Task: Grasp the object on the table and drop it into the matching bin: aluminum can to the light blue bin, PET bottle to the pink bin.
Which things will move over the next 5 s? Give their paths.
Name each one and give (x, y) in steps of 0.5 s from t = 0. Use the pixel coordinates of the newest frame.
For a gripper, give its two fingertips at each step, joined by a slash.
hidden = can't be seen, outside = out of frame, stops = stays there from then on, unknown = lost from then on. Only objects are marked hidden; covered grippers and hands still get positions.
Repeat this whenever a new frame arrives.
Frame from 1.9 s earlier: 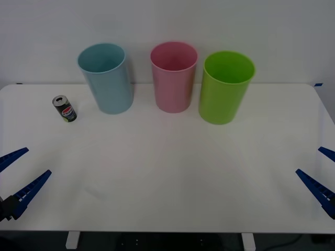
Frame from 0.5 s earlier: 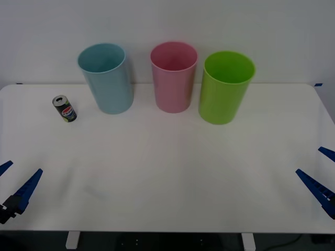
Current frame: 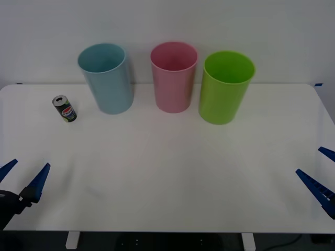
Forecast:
robot's left gripper: (45, 165)/(15, 162) (54, 156)/(23, 156) (63, 143)/(36, 144) (71, 131)/(44, 133) (73, 122)/(47, 126) (78, 116)/(51, 120) (79, 108)/(52, 113) (72, 104)/(45, 110) (74, 104)/(46, 109) (65, 106)/(57, 108) (64, 108)/(63, 109)

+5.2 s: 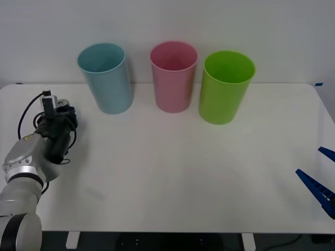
black Pepsi can: (66, 113) (62, 113) (54, 113) (45, 97) (40, 73) (53, 53) (77, 38) hidden hidden hidden hidden
robot's left gripper: (66, 110)/(65, 110) (64, 109)/(62, 109) (55, 107)/(54, 107) (45, 91)/(44, 91) (39, 62)/(38, 63) (50, 40)/(48, 40) (79, 29)/(77, 29) (94, 26)/(92, 26) (97, 26)/(95, 26) (109, 27)/(84, 26) (110, 28)/(81, 27)

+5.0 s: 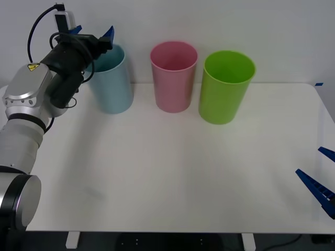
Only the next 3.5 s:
robot's left gripper: (110, 28)/(81, 27) (111, 29)/(84, 29) (92, 45)/(66, 43) (58, 74)/(32, 68) (18, 117)/outside outside outside (5, 172)/outside

